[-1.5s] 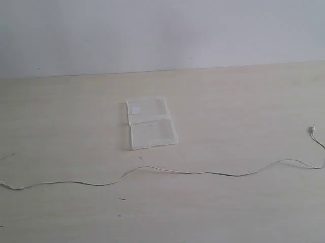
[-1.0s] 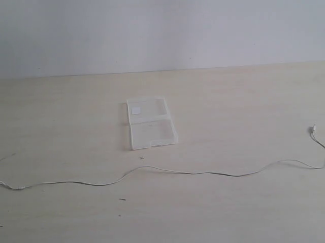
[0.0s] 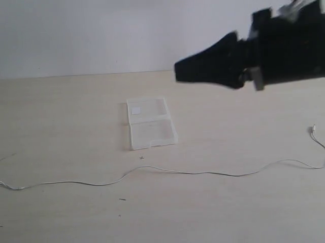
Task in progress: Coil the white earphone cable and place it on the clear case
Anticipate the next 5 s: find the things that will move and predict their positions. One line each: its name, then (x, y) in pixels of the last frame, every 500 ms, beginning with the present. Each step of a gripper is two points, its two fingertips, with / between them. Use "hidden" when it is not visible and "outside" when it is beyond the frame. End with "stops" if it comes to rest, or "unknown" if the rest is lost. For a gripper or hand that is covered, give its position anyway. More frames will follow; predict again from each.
robot's right gripper: (173, 74)/(173, 74) (117, 90)/(117, 90) (100, 14)/(101, 14) (30, 42)/(31, 42) (94, 69)/(94, 69) (183, 79)/(184, 79) (133, 147)/(136, 144) (83, 163)/(100, 145) (125, 163)/(137, 148) (125, 175)/(138, 150) (129, 180)/(138, 158)

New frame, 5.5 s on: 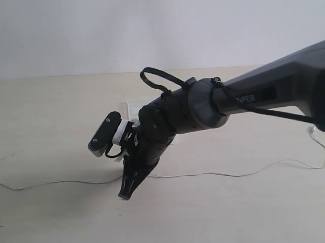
white earphone cable: (158, 175) (158, 167) (155, 146) (147, 134) (139, 121) (142, 115) (163, 122) (144, 118) (144, 121) (134, 121) (128, 124)
robot's right gripper: (134, 170)/(134, 169) (127, 155)/(128, 154) (111, 116)/(112, 115) outside outside stops

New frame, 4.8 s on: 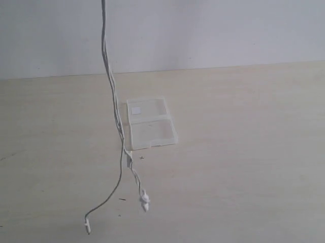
white earphone cable: (119, 123) (142, 126) (149, 126) (145, 126) (147, 124) (106, 117) (127, 127) (123, 122) (112, 117) (121, 118) (122, 116)
robot's left gripper: outside (31, 128)/(31, 129) (38, 118)/(38, 119) (34, 100)/(41, 130) (32, 85)/(32, 125) (58, 88)/(59, 118) (107, 95)/(104, 137) (137, 100)/(139, 141) (164, 112)/(169, 145) (165, 113)/(169, 141) (167, 101)/(171, 127)

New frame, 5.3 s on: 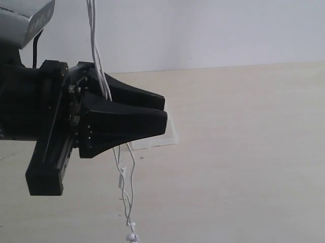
white earphone cable: (113, 119) (131, 116) (133, 116) (108, 101) (100, 88) (116, 92) (111, 104) (98, 112) (88, 118) (86, 117) (76, 99)
robot's left gripper: (167, 104)/(170, 123) (167, 104)/(170, 121) (167, 107)/(169, 117) (163, 115)/(163, 116) (108, 74)/(109, 74) (103, 83)/(103, 84) (84, 77)/(84, 78) (79, 71)/(79, 71) (78, 65)/(78, 65) (77, 59)/(77, 59) (73, 35)/(73, 35)
robot's right gripper: outside outside outside outside outside outside (201, 55)/(202, 55) (190, 95)/(190, 95) (171, 117)/(203, 100) (171, 121)/(202, 103) (139, 120)/(169, 102)

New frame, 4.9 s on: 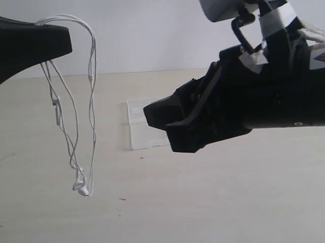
white earphone cable: (73, 100) (84, 94) (75, 95) (76, 94) (76, 93) (77, 92) (79, 91) (78, 90) (77, 90) (76, 91) (73, 92)
robot's left gripper: (74, 39)/(74, 39) (70, 22)/(70, 22) (69, 20)/(69, 20) (68, 19)/(69, 19) (68, 19)/(68, 19) (68, 19)/(68, 19) (67, 19)/(67, 19) (65, 19)/(66, 19) stops
robot's right gripper: (146, 118)/(177, 99) (126, 123)/(156, 103) (79, 133)/(118, 102) (72, 147)/(107, 112) (55, 143)/(92, 113) (24, 151)/(63, 121) (42, 141)/(81, 113) (52, 129)/(94, 102) (51, 122)/(94, 101) (48, 131)/(83, 114) (48, 134)/(78, 119)

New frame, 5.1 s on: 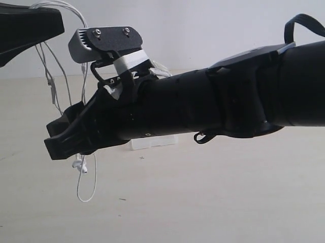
white earphone cable: (72, 93) (73, 93) (66, 97) (59, 100) (51, 98) (47, 102) (48, 112) (47, 104) (47, 92) (45, 86) (46, 86)
robot's left gripper: (64, 19)/(65, 19) (64, 19)/(65, 19) (64, 19)/(65, 19) (64, 19)/(65, 19) (44, 10)/(45, 10) (25, 9)/(25, 10) (20, 57)/(20, 57) (22, 44)/(22, 44) (29, 14)/(29, 14) (30, 8)/(31, 8) (32, 7)/(32, 7)
robot's right gripper: (48, 134)/(77, 120) (48, 134)/(76, 120) (45, 127)/(61, 119) (43, 125)/(45, 125) (44, 130)/(46, 130) (45, 128)/(46, 128) (49, 130)/(50, 130) (58, 128)/(59, 127) (56, 127)/(58, 126) (44, 126)/(62, 118) (36, 123)/(63, 112)

